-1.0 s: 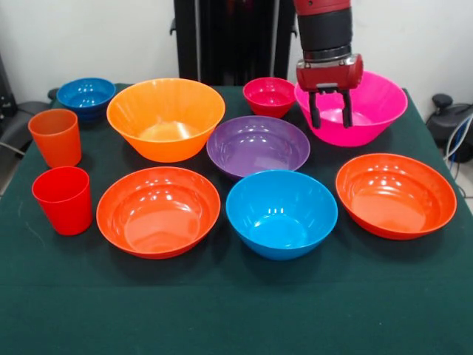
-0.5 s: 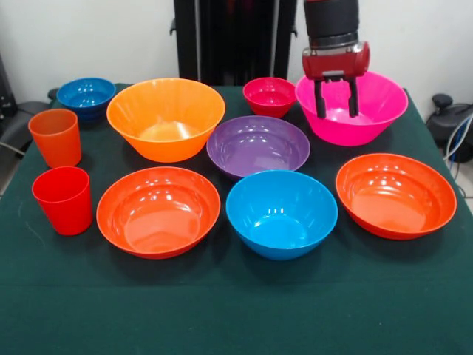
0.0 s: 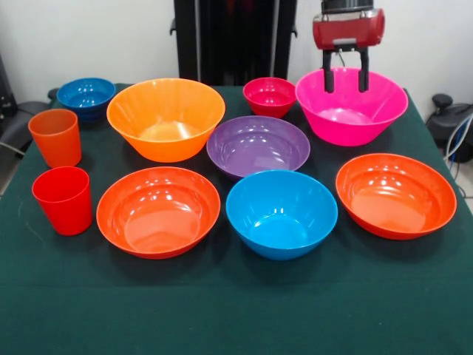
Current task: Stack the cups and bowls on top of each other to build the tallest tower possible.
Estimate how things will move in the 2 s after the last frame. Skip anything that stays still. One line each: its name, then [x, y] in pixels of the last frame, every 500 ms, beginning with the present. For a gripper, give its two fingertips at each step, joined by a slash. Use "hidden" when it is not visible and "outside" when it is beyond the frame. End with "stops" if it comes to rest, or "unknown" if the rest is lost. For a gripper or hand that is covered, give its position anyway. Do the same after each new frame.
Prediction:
gripper: [359, 92]/[335, 92] [362, 91]/[339, 89] [365, 102]/[346, 101] [365, 113]/[349, 111] [361, 115]/[347, 111]

